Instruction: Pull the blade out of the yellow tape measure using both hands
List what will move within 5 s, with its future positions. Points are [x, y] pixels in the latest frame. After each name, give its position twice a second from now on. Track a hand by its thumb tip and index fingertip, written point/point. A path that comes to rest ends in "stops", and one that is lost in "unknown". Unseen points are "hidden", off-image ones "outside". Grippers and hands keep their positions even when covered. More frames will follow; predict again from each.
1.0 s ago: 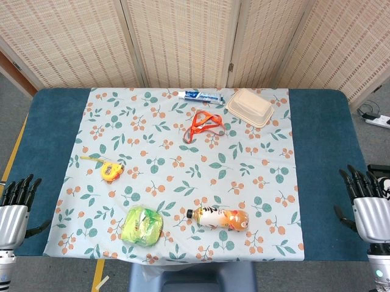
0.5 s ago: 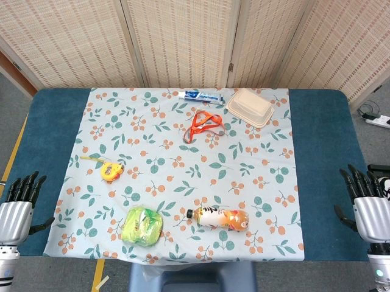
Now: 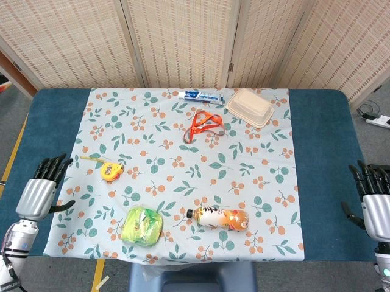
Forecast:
yellow tape measure: [112, 172] [112, 172] [112, 172] [112, 172] [112, 172] [121, 171] [143, 173] [168, 179] [183, 180] [188, 181] [190, 182]
left robot hand: [74, 201]/[73, 159] [99, 191]/[105, 153] [110, 187]/[117, 156] [112, 186]/[117, 159] [112, 183]/[116, 162] [122, 182]/[124, 162] [143, 184]/[147, 164] [168, 190]/[173, 168] [182, 192]/[189, 170] [187, 193]/[194, 171] [188, 194]/[196, 171]
right robot hand: [342, 203]/[350, 165] [343, 203]/[351, 165] [344, 204]/[352, 166] [345, 205]/[353, 168] [344, 205]/[352, 168] [327, 202]/[331, 165] [285, 195]/[282, 163] [239, 192]/[234, 172] [213, 189]/[208, 175] [209, 186]/[203, 172] [207, 187]/[202, 173]

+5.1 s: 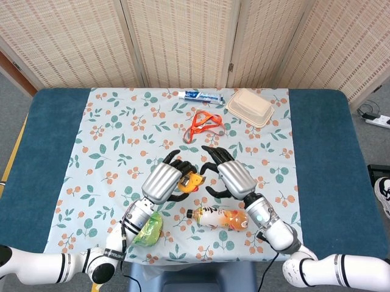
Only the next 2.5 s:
yellow tape measure: [190, 182] [188, 182] [188, 182] [182, 180] [152, 170] [130, 169]
left robot hand: [188, 194]/[196, 172] [187, 194]/[194, 172] [187, 194]/[194, 173] [181, 192]/[188, 170] [153, 182]/[158, 161] [130, 179]/[135, 160]
right robot hand: [207, 187]/[201, 174] [207, 187]/[206, 181] [206, 186]/[206, 181] [207, 184]/[208, 180] [230, 185]/[230, 181] [253, 192]/[254, 187]

